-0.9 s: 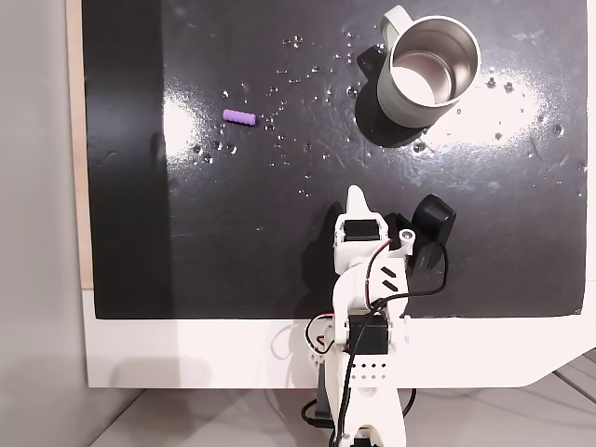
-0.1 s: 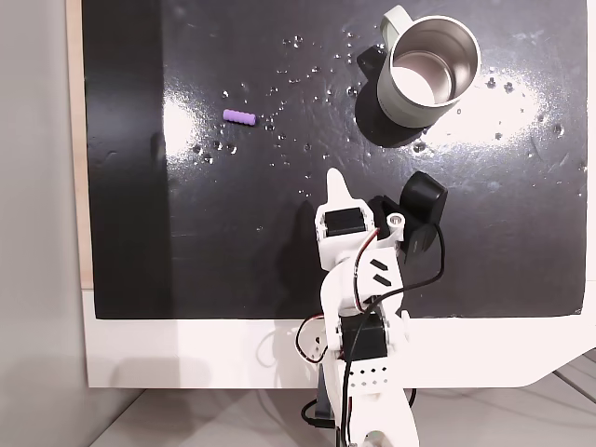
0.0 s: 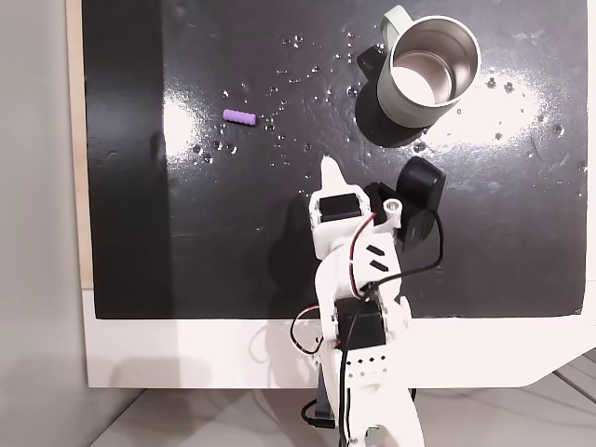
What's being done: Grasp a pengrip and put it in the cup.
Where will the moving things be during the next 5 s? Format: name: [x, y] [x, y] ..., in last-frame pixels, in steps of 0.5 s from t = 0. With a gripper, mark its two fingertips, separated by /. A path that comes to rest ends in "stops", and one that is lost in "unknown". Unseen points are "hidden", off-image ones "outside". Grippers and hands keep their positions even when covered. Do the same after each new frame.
purple pen grip: [239, 117] [239, 117] hidden hidden hidden hidden hidden hidden [342, 35] [435, 50] [427, 72]
gripper: [328, 166]/[328, 166] [268, 128]/[268, 128] [249, 115]/[249, 115] [252, 111]/[255, 86] [237, 125]/[238, 101] [246, 127]/[247, 111] [248, 125]/[249, 124] [259, 90]/[259, 89] [347, 51]/[347, 51] [439, 66]/[439, 65] [448, 74]/[466, 38]

